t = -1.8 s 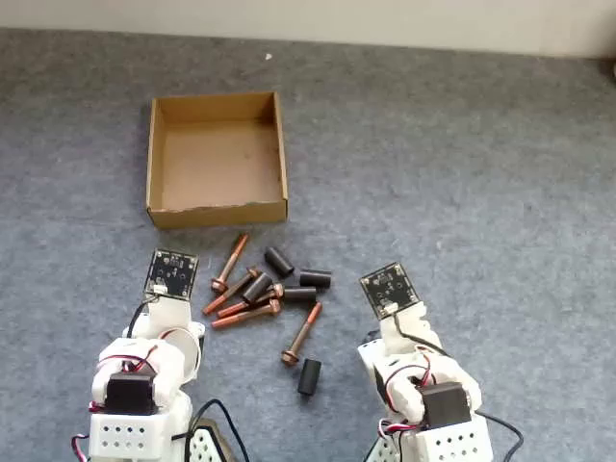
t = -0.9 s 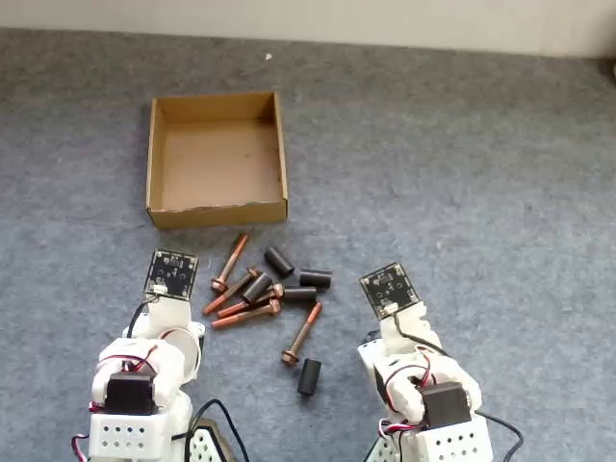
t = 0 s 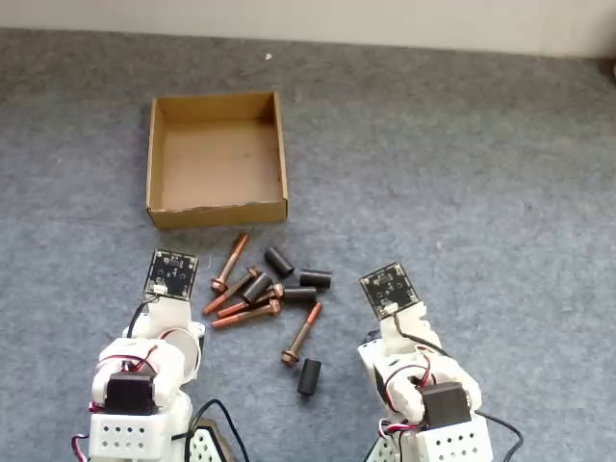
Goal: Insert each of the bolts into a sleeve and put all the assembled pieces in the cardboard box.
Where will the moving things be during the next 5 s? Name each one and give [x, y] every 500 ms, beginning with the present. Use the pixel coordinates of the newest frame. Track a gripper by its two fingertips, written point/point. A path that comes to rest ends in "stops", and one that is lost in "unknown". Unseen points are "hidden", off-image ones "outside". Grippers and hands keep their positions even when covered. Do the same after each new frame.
black sleeve: [315, 278] [315, 278] [315, 278] [315, 278] hidden hidden hidden hidden hidden [391, 269] [413, 263]
left gripper: [173, 324]/[182, 325] [173, 324]/[182, 325] [173, 324]/[182, 325] [173, 324]/[182, 325] [173, 324]/[182, 325] [173, 324]/[182, 325] [173, 324]/[182, 325] [160, 315]/[171, 316] [148, 294]/[166, 304] [154, 249]/[188, 288] [226, 243]/[248, 293]
right gripper: [370, 336]/[379, 332] [400, 314]/[420, 313] [362, 302]/[381, 290] [324, 290]/[342, 268] [312, 288]/[327, 265] [307, 289]/[319, 268] [309, 287]/[318, 270] [332, 281]/[345, 269] [357, 275]/[373, 267] [384, 270]/[402, 266] [405, 266]/[423, 264]

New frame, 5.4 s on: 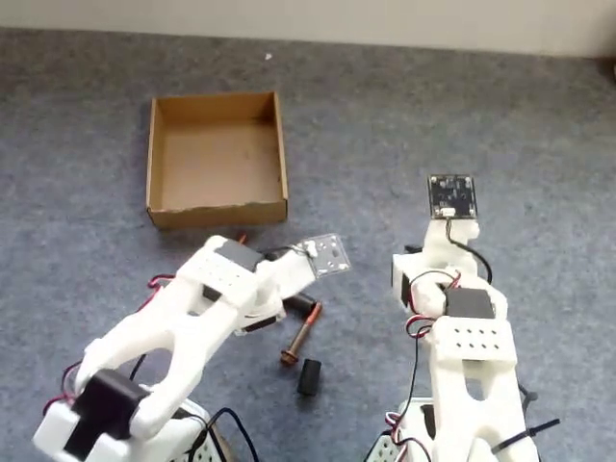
copper bolt: hidden hidden hidden [220, 223] [215, 211] [231, 211] [253, 223] [265, 243] [285, 269] [303, 283] [276, 224]
black sleeve: [414, 258] [414, 259] [405, 260] [348, 264] [286, 270] [270, 269] [273, 265] [276, 267] [286, 270] [302, 280] [276, 224]
left gripper: [243, 279]/[256, 315] [250, 300]/[255, 312] [237, 273]/[247, 281] [216, 229]/[234, 233] [200, 196]/[223, 195] [212, 193]/[237, 191] [232, 204]/[258, 203] [240, 220]/[274, 227] [224, 242]/[271, 258] [174, 258]/[216, 269] [157, 278]/[186, 283]
right gripper: [405, 262]/[423, 261] [405, 263]/[423, 262] [394, 264]/[415, 263] [337, 274]/[357, 262] [275, 281]/[296, 264] [257, 278]/[276, 257] [257, 276]/[275, 251] [263, 276]/[280, 249] [276, 278]/[294, 255] [291, 285]/[312, 275] [265, 229]/[286, 219]

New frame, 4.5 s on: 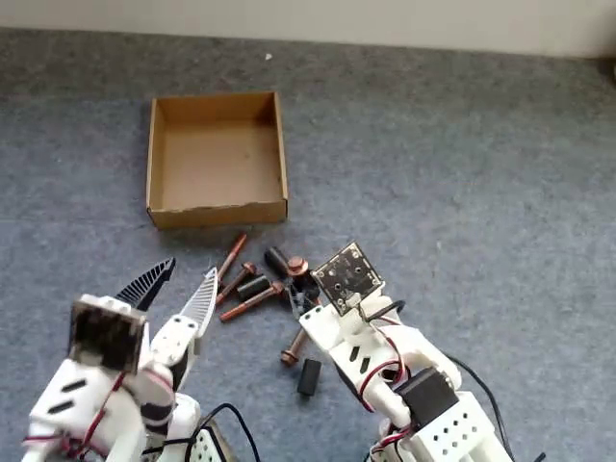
copper bolt: [303, 283] [276, 224] [248, 166] [263, 168] stops
black sleeve: [302, 280] [276, 224] [249, 167] [263, 166] [269, 175] stops
black sleeve: [279, 261] [279, 261] [279, 261] [279, 261] [279, 261] hidden hidden hidden [323, 244] [346, 248] [369, 253]
left gripper: [174, 258]/[216, 269] [157, 278]/[186, 283] [140, 297]/[157, 298] [137, 301]/[151, 301] [137, 301]/[151, 301] [137, 301]/[151, 301] [137, 301]/[151, 301] [137, 301]/[151, 301] [143, 298]/[158, 300] [172, 283]/[190, 292] [202, 268]/[223, 284]
right gripper: [291, 285]/[312, 275] [265, 229]/[286, 219] [239, 173]/[259, 162] [254, 172]/[275, 162] [261, 196]/[287, 181] [265, 262]/[288, 245] [270, 269]/[287, 254] [278, 256]/[294, 245] [316, 251]/[334, 242] [338, 256]/[357, 248] [360, 260]/[380, 255]

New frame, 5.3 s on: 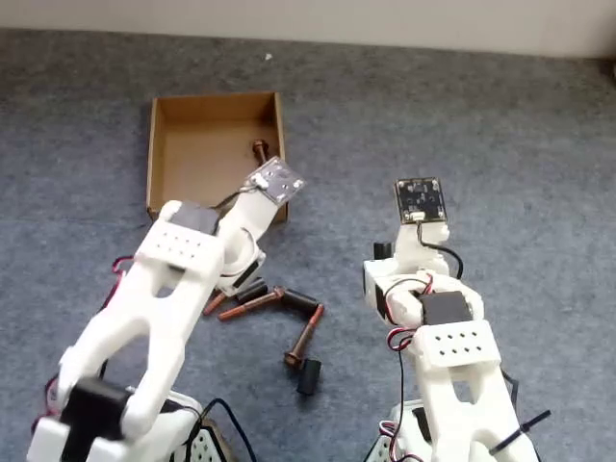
copper bolt: [229, 289] [230, 288] [228, 284] hidden [225, 242] [210, 223] [232, 224] [250, 227] [259, 232] [258, 234] [254, 236]
black sleeve: [383, 255] [383, 255] [383, 255] [383, 255] [370, 252] [308, 256] [289, 260] [275, 265] stops
left gripper: [219, 259]/[243, 279] [231, 271]/[245, 283] [233, 270]/[243, 280] [224, 250]/[235, 258] [217, 227]/[234, 230] [193, 205]/[218, 205] [213, 203]/[238, 203] [229, 204]/[255, 204] [239, 208]/[264, 209] [237, 211]/[263, 213] [229, 216]/[256, 215]
right gripper: [373, 263]/[394, 259] [373, 263]/[394, 259] [373, 263]/[394, 259] [373, 263]/[394, 259] [357, 263]/[381, 260] [296, 269]/[320, 258] [278, 272]/[300, 257] [265, 277]/[286, 258] [262, 283]/[282, 261] stops

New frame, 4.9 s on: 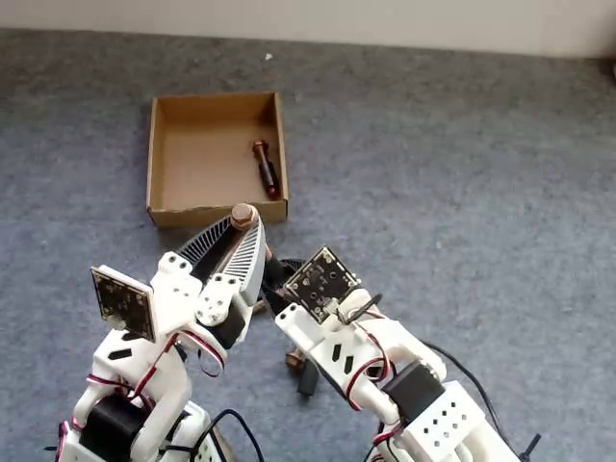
copper bolt: [256, 237] [245, 231] [251, 233] [249, 235] [250, 245] [291, 245] [295, 233] [262, 175] [252, 168] [250, 175] [249, 175]
black sleeve: [272, 269] [271, 268] [272, 259] [260, 245] [251, 246] [291, 245] [294, 232] [259, 171] [250, 163] [249, 171] [249, 171]
left gripper: [232, 217]/[259, 217] [219, 212]/[246, 210] [225, 215]/[252, 212] [224, 218]/[257, 218] [209, 230]/[261, 240] [162, 240]/[214, 241] [135, 283]/[161, 279] [139, 294]/[155, 293] [141, 295]/[156, 294] [141, 295]/[156, 294] [133, 297]/[149, 295]
right gripper: [262, 281]/[283, 261] [261, 279]/[282, 260] [259, 271]/[281, 251] [250, 259]/[265, 226] [244, 256]/[259, 222] [278, 251]/[299, 231] [282, 243]/[304, 228] [249, 184]/[270, 169] [242, 173]/[265, 160] [242, 177]/[269, 166] [276, 228]/[301, 214]

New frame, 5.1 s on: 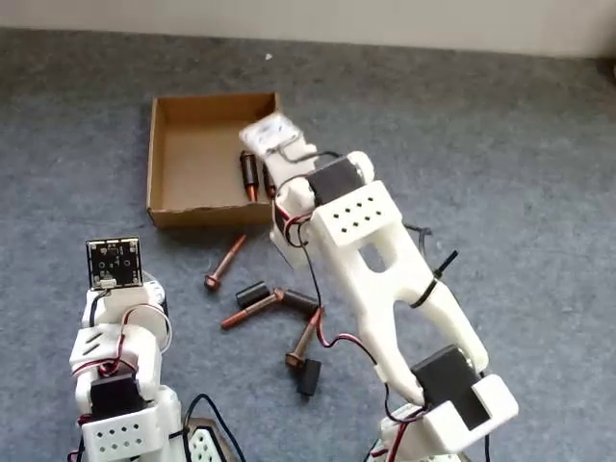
black sleeve: [300, 301] hidden hidden hidden hidden [374, 263] [377, 261] [382, 259] [384, 259] [384, 259] [383, 269]
left gripper: [132, 297]/[147, 295] [132, 297]/[147, 295] [132, 297]/[147, 295] [132, 297]/[147, 295] [161, 296]/[177, 304] [191, 295]/[207, 313] [224, 292]/[240, 312] [248, 290]/[262, 311] [257, 296]/[266, 309] [260, 293]/[268, 304] [260, 269]/[271, 278]
right gripper: [283, 238]/[307, 223] [294, 305]/[312, 283] [295, 310]/[306, 293] [297, 298]/[309, 283] [332, 283]/[347, 273] [366, 268]/[385, 263] [368, 266]/[387, 262] [374, 264]/[393, 260] [374, 264]/[394, 260] [374, 264]/[395, 260] [374, 272]/[394, 268]

